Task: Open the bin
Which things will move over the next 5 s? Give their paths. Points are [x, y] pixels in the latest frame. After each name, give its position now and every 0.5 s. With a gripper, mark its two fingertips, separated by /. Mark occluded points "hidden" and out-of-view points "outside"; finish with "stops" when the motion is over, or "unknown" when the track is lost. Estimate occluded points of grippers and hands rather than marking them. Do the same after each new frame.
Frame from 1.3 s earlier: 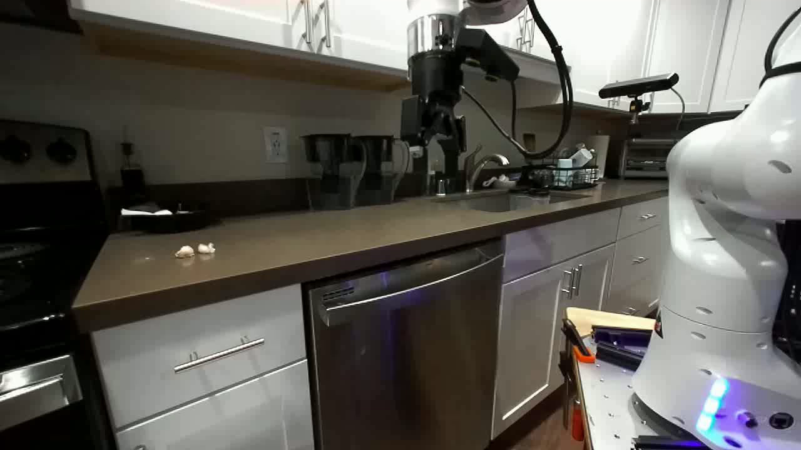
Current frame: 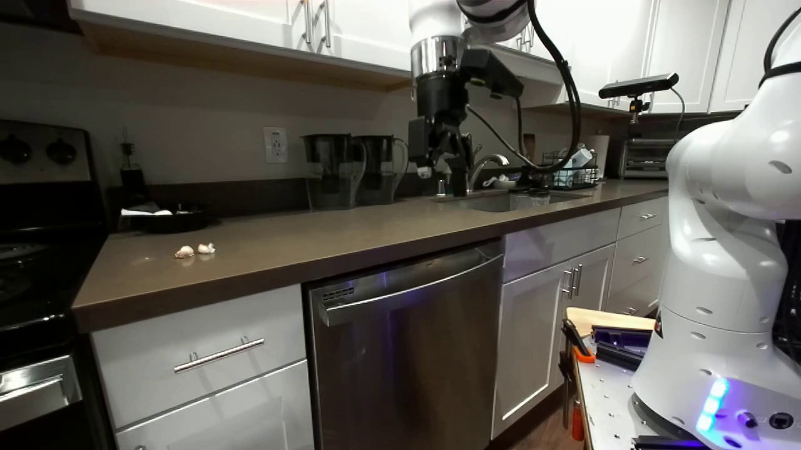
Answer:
gripper: [460, 197]/[431, 196] [465, 293]/[434, 304] [456, 421]/outside outside outside outside outside outside outside outside outside

